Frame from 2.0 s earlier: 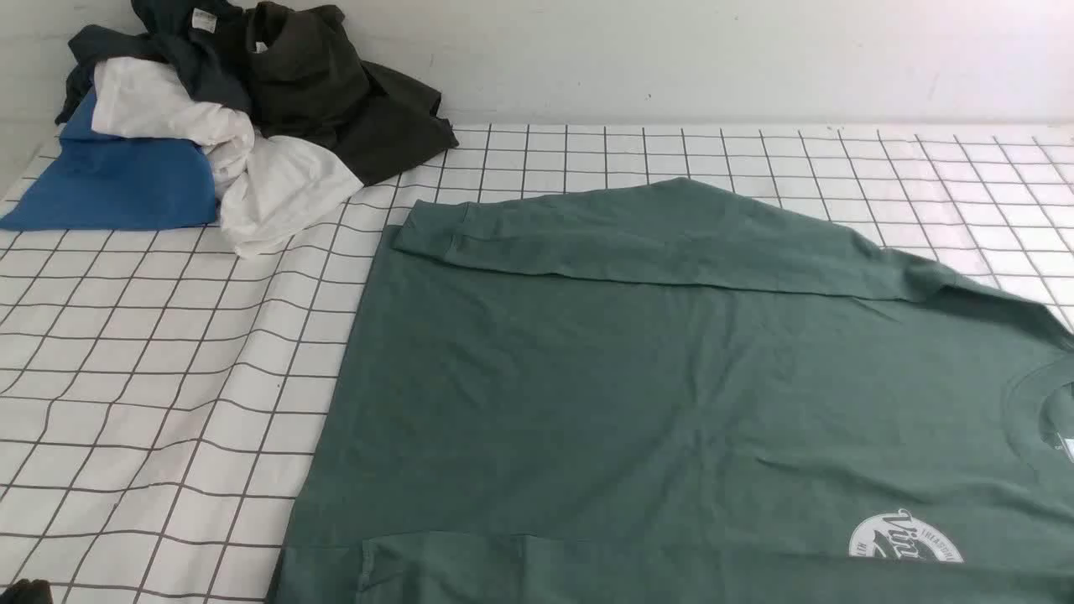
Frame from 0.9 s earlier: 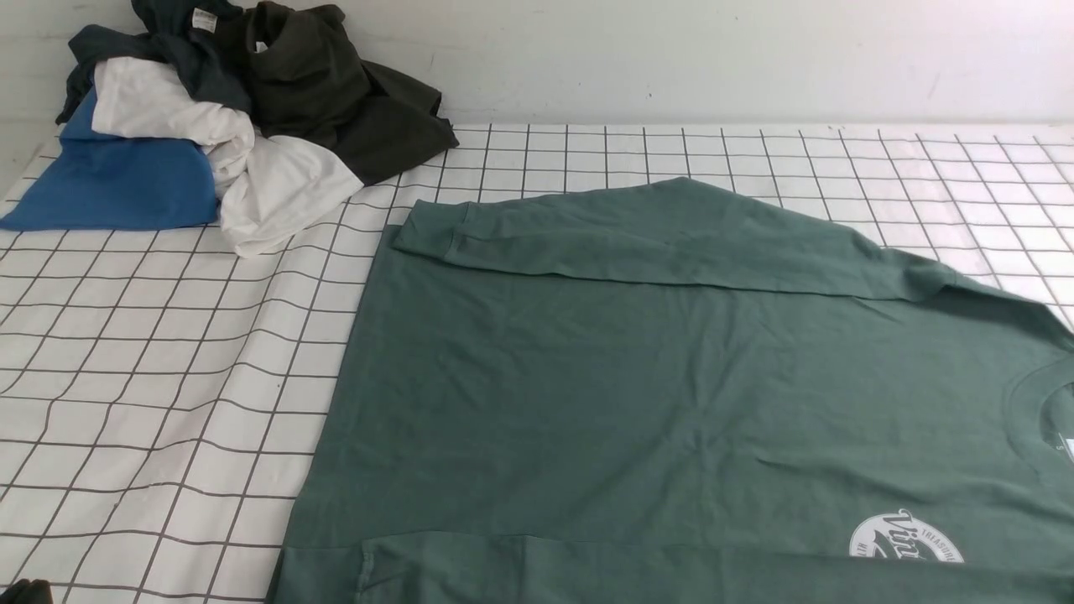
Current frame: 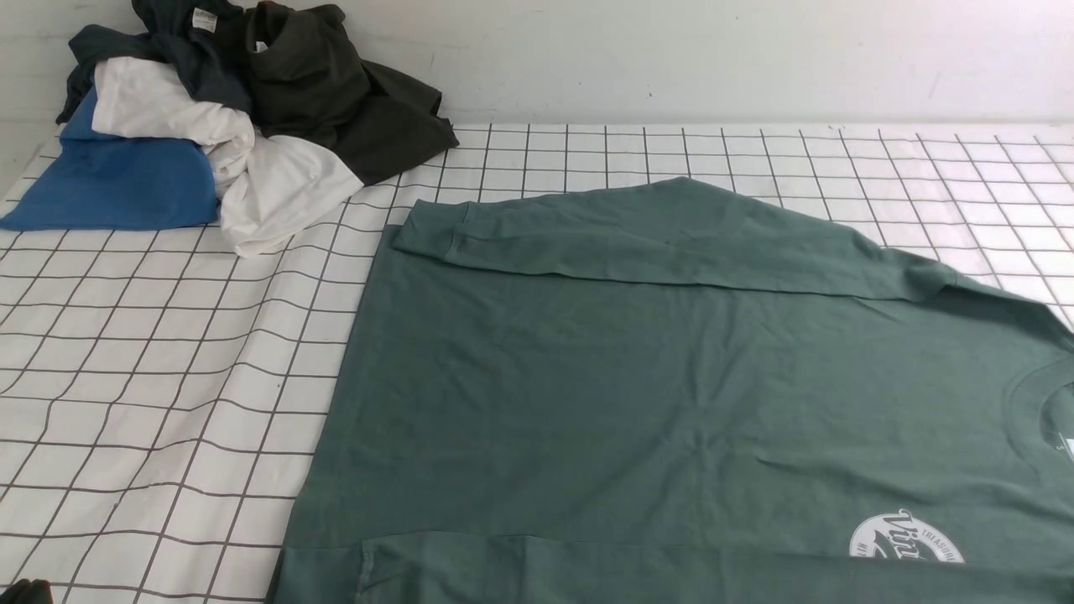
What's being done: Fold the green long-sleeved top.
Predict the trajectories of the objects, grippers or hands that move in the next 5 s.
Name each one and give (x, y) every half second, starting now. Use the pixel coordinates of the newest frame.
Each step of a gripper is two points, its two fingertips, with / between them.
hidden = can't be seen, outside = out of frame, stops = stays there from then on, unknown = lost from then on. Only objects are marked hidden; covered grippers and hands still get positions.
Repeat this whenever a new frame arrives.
robot's left gripper: outside outside (117, 589)/(117, 589) (65, 531)/(65, 531) (37, 552)/(37, 552) (251, 572)/(279, 590) (295, 562)/(336, 582) (306, 568)/(327, 577) (307, 502)/(311, 504) (303, 461)/(307, 463) (273, 576)/(278, 578)
robot's right gripper: outside outside outside outside outside (979, 551)/(979, 551) (977, 557)/(977, 557) (970, 539)/(970, 539) (968, 535)/(968, 535) (969, 531)/(969, 531) (966, 524)/(966, 524)

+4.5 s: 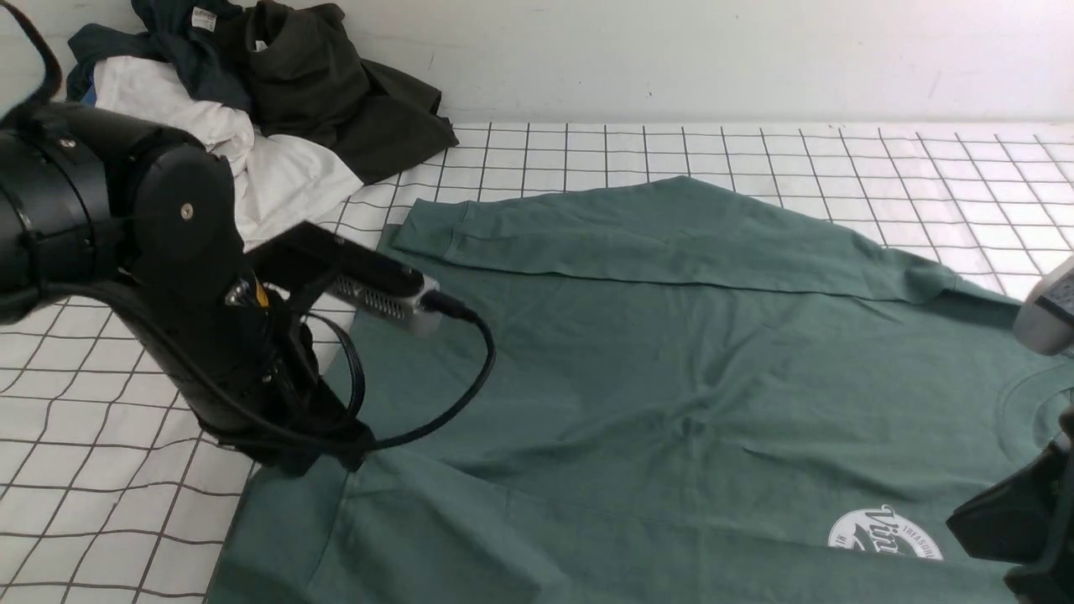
robot's left gripper: (303, 461)/(307, 463) (273, 576)/(278, 578) (288, 534)/(324, 550) (291, 534)/(308, 542) (297, 474)/(303, 476) (368, 247)/(373, 250) (364, 295)/(375, 299) (357, 220)/(403, 228) (385, 249)/(427, 255) (411, 220)/(412, 220) (379, 107)/(381, 108)
robot's right gripper: (969, 531)/(969, 531) (966, 524)/(966, 524) (966, 523)/(966, 523) (966, 523)/(966, 523) (966, 522)/(966, 522) (1006, 509)/(1006, 509) (1026, 473)/(1026, 473) (932, 341)/(932, 341) (907, 363)/(907, 363) (905, 361)/(905, 361) (918, 365)/(918, 365)

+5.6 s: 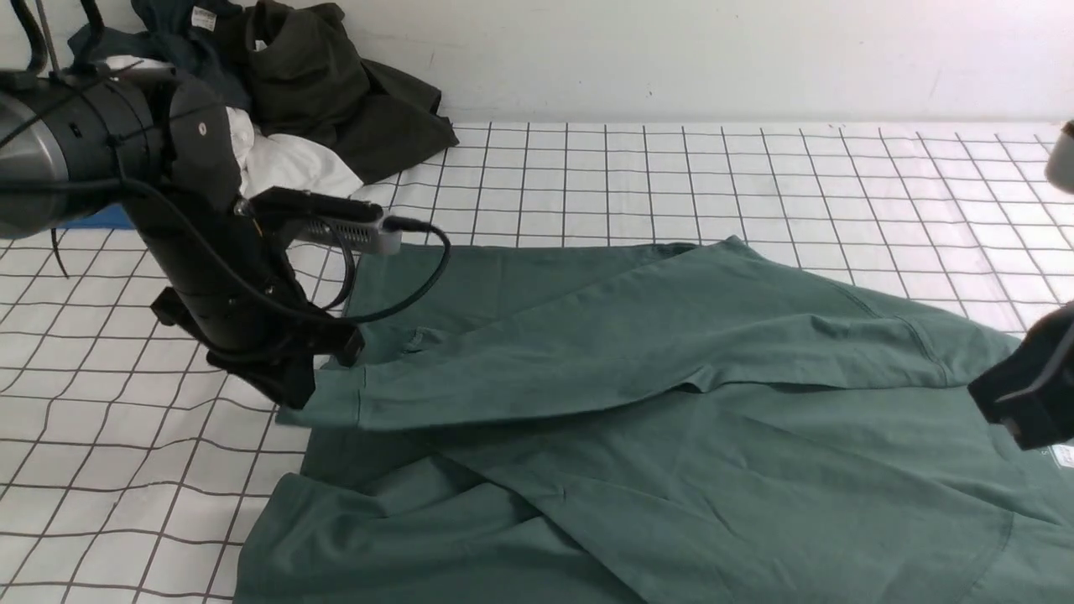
green long-sleeved top: (660, 443) (660, 443) (660, 443) (660, 443) (658, 444) (655, 447) (654, 448) (654, 448) (656, 418) (648, 363) (646, 339)
robot's left gripper: (300, 396)/(308, 398) (345, 434)/(386, 470) outside outside outside outside outside outside outside (248, 266)/(250, 269) (306, 185)/(308, 186)
robot's right gripper: (991, 396)/(991, 396) (952, 465)/(952, 465) (975, 589)/(975, 589) (977, 588)/(977, 588) (996, 572)/(996, 572) outside outside/(993, 602) outside (982, 541)/(982, 540) (958, 329)/(959, 328) (891, 233)/(892, 232)

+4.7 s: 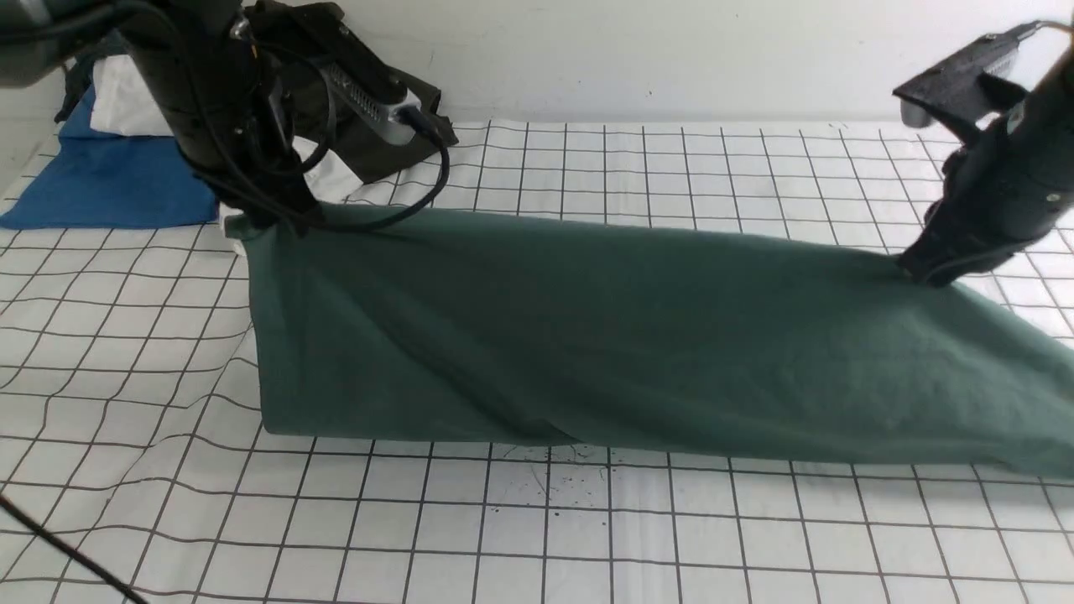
green long-sleeved top: (641, 341) (649, 338) (657, 335) (661, 334) (661, 334) (661, 334) (661, 334) (661, 334) (688, 319) (607, 334) (559, 341)
robot's left gripper: (272, 214)/(274, 216) (320, 183)/(322, 185) (292, 154)/(328, 179) (321, 300)/(349, 310) (299, 449)/(299, 449) (299, 449)/(299, 449) (299, 449)/(299, 449) (291, 396)/(291, 396) (216, 249)/(217, 249) (187, 226)/(188, 226) (184, 266)/(184, 266)
robot's right gripper: (935, 269)/(936, 268) (870, 221)/(871, 220) (907, 195)/(949, 177) (1007, 255)/(1070, 249) (1057, 376)/outside (1030, 386)/outside (1044, 390)/outside outside outside (511, 136)/(513, 136) (357, 212)/(405, 200)

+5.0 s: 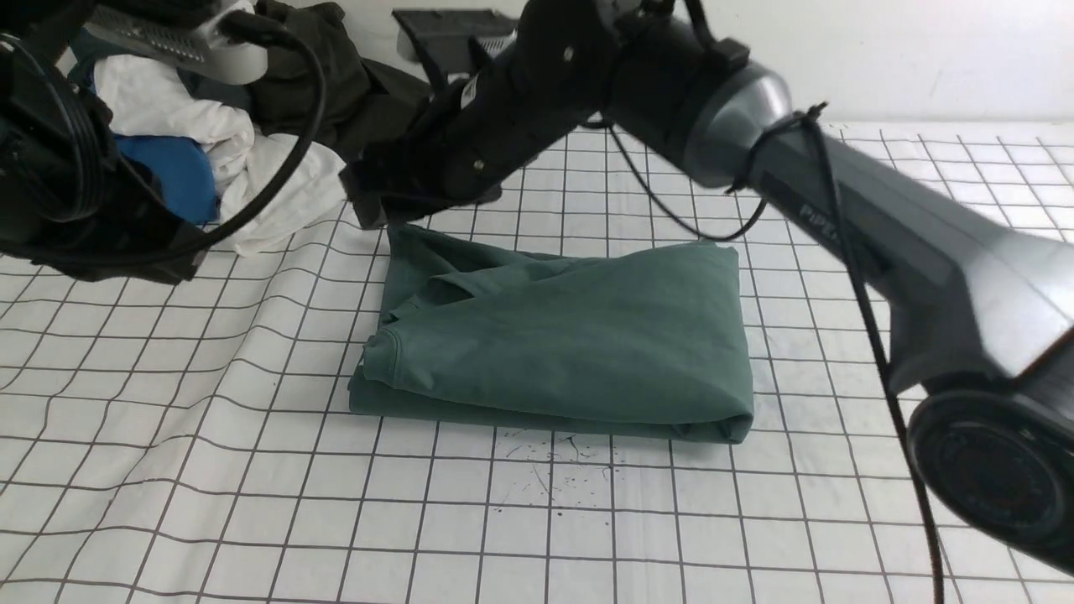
robot's left gripper: (184, 266)/(184, 266) (434, 332)/(434, 332) (422, 430)/(422, 430) (324, 233)/(324, 233) (18, 470)/(19, 470) outside stops
robot's right gripper: (357, 212)/(405, 200) (622, 146)/(645, 136) (689, 361)/(689, 361) (746, 140)/(746, 140) (1038, 81)/(1038, 81) outside outside outside outside outside outside

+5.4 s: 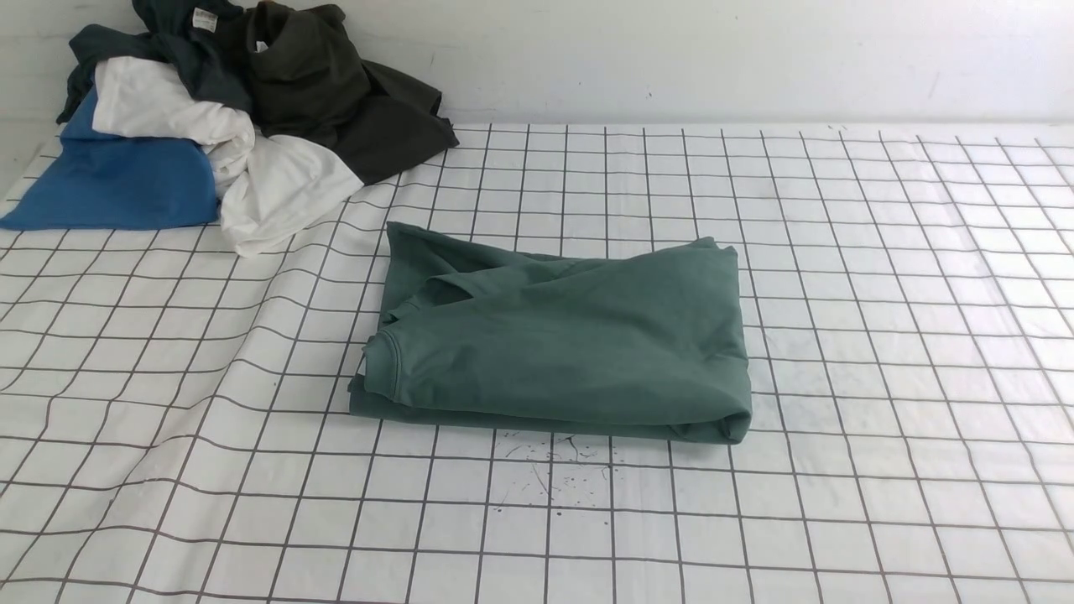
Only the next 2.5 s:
robot's left gripper: outside outside (12, 592)/(12, 592) outside stops

